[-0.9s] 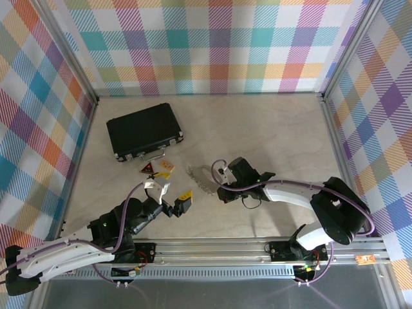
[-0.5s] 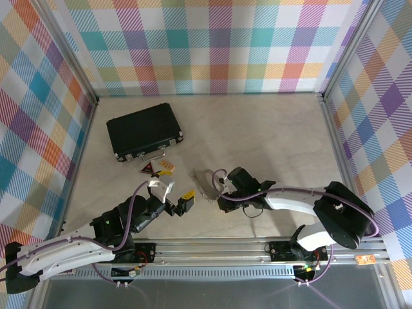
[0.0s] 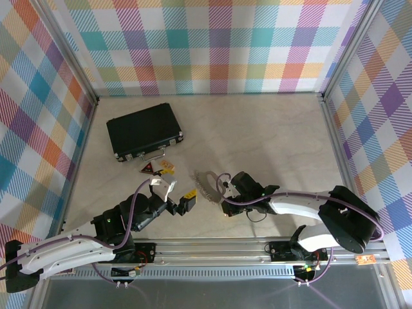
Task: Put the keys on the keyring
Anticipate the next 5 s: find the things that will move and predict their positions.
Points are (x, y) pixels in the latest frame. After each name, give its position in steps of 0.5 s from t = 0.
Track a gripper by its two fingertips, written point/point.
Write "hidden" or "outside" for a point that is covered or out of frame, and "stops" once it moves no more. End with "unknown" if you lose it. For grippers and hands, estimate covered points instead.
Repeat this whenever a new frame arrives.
robot's left gripper: (175, 173)/(195, 189) (175, 173)/(196, 189) (176, 172)/(196, 189) (170, 173)/(192, 188) (156, 171)/(181, 181) (138, 167)/(165, 171) (125, 167)/(151, 166) (118, 172)/(144, 169) (114, 173)/(138, 168) (119, 161)/(142, 156) (123, 158)/(146, 154)
robot's right gripper: (223, 208)/(223, 208) (224, 210)/(225, 210) (227, 211)/(231, 210) (229, 204)/(238, 201) (234, 190)/(254, 183) (254, 168)/(277, 165) (265, 163)/(290, 160) (266, 170)/(290, 167) (265, 167)/(288, 162) (268, 153)/(291, 151) (273, 151)/(295, 151)

